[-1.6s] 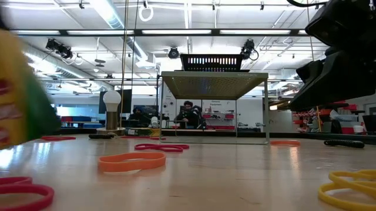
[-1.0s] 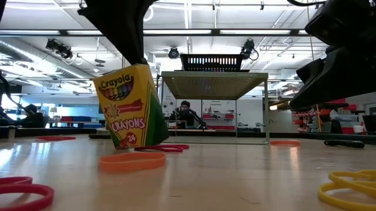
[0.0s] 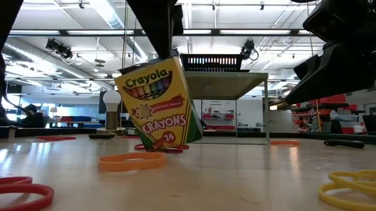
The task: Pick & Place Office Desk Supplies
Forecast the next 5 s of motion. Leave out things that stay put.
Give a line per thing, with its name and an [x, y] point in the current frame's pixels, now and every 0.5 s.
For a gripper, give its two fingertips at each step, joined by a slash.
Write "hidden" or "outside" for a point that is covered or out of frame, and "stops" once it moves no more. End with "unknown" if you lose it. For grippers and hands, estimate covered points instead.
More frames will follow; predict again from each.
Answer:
Crayola crayon box: [159, 104] [143, 101] [128, 98] [120, 95] [121, 100] [125, 108] [125, 109] stops
orange rubber band: [132, 162] [132, 162] [132, 162] [132, 162] [132, 162] [130, 159] [127, 152] [123, 145] [122, 142] stops
robot's left gripper: [165, 58]/[165, 58] [140, 57]/[139, 57] [137, 51]/[137, 51] [131, 43]/[131, 43] [138, 55]/[138, 55] [147, 67]/[145, 64] [152, 74]/[147, 67] [154, 55]/[143, 43] [146, 56]/[125, 45] [158, 40]/[141, 24] [160, 41]/[149, 29]

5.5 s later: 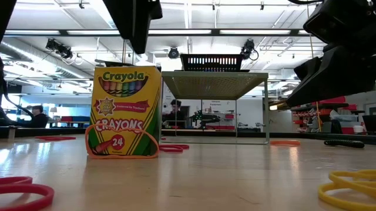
Crayola crayon box: [125, 111] [125, 111] [125, 111] [125, 111] [126, 102] [133, 53] [151, 9] [172, 22] [175, 38] [178, 40] [171, 45]
orange rubber band: [122, 142] [122, 142] [122, 142] [122, 142] [121, 142] [121, 145] [126, 152] stops
robot's left gripper: [141, 53]/[129, 38] [148, 52]/[138, 38] [149, 58]/[133, 47] [137, 92]/[115, 88] [129, 91]/[116, 88] [132, 32]/[126, 26] [147, 4]/outside [165, 19]/[164, 16] [169, 33]/[169, 31] [176, 43]/[176, 42] [168, 40]/[167, 38]
robot's right gripper: [289, 103]/[288, 103] [289, 103]/[288, 103] [289, 103]/[288, 103] [289, 103]/[288, 103] [289, 103]/[288, 103] [289, 103]/[288, 103] [279, 106]/[278, 106] [273, 106]/[273, 106] [269, 97]/[268, 97] [268, 96]/[268, 96] [262, 97]/[261, 97]

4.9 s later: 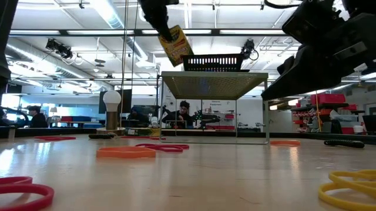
Crayola crayon box: [176, 46] [140, 38] [130, 65] [125, 91] [123, 112] [125, 115] [125, 117] [125, 117] [123, 115] [110, 75] [158, 42]
robot's left gripper: [172, 41]/[171, 40] [139, 30]/[136, 27] [127, 50]/[121, 45] [120, 102]/[114, 101] [126, 99]/[121, 98] [128, 101]/[125, 100] [126, 111]/[121, 109] [136, 101]/[128, 97] [126, 106]/[123, 104] [111, 66]/[109, 63] [165, 24]/[165, 22]
robot's right gripper: [263, 97]/[262, 97] [260, 81]/[260, 81] [245, 74]/[245, 75] [211, 46]/[212, 47] [209, 39]/[209, 40] [201, 47]/[201, 49] [199, 45]/[199, 47] [198, 44]/[198, 45] [198, 44]/[198, 46] [194, 46]/[194, 48] [175, 61]/[175, 62]

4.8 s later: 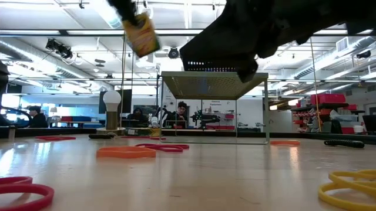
Crayola crayon box: [141, 35] [178, 49] [193, 57] hidden hidden hidden hidden hidden hidden hidden hidden
robot's left gripper: [140, 29]/[139, 27] [185, 43]/[185, 41] [191, 51]/[191, 51] [194, 50]/[194, 49] [187, 76]/[187, 76] [188, 61]/[188, 60] [184, 61]/[184, 61] [183, 63]/[184, 62] [185, 66]/[185, 65] [186, 62]/[186, 62] [179, 39]/[179, 38]
robot's right gripper: [183, 54]/[183, 56] [172, 65]/[172, 66] [172, 65]/[172, 66] [172, 64]/[172, 66] [171, 61]/[171, 63] [171, 59]/[170, 60] [170, 56]/[170, 57] [170, 56]/[170, 58] [169, 55]/[169, 56] [169, 55]/[169, 56] [184, 32]/[184, 33]

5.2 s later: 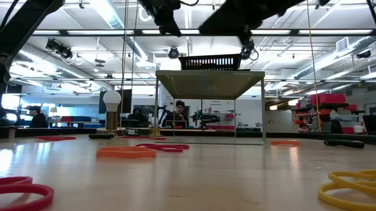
robot's left gripper: [181, 36]/[181, 34] [185, 49]/[185, 48] [172, 56]/[173, 55] [160, 74]/[161, 73] [167, 78]/[167, 77] [169, 77]/[170, 76] [162, 76]/[163, 75] [172, 78]/[173, 77] [172, 79]/[173, 78] [164, 78]/[165, 77] [170, 76]/[170, 75]
robot's right gripper: [200, 30]/[201, 31] [226, 34]/[226, 34] [221, 62]/[221, 63] [252, 83]/[253, 83] [239, 86]/[239, 86] [238, 81]/[238, 82] [240, 76]/[240, 76] [238, 74]/[238, 74] [238, 74]/[238, 74] [236, 70]/[236, 70] [247, 56]/[247, 56]

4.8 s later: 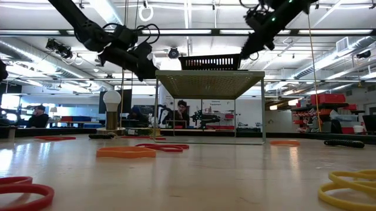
yellow rubber bands: [356, 189] [356, 189] [356, 189] [356, 189] [353, 179] [350, 169] [313, 115] [250, 40] [236, 35] hidden hidden
robot's left gripper: [167, 77]/[167, 77] [169, 72]/[169, 71] [165, 63]/[165, 62] [170, 56]/[169, 55] [168, 59]/[168, 59] [155, 64]/[154, 64] [154, 71]/[154, 71] [161, 66]/[161, 65] [159, 62]/[160, 61] [171, 68]/[171, 67] [183, 77]/[184, 72]
robot's right gripper: [240, 57]/[240, 57] [272, 55]/[272, 56] [320, 81]/[321, 84] [340, 114]/[336, 121] outside/[351, 137] outside/[346, 181] [286, 60]/[286, 61] [233, 12]/[233, 12] [228, 41]/[228, 41] [219, 61]/[220, 61] [216, 59]/[217, 59]

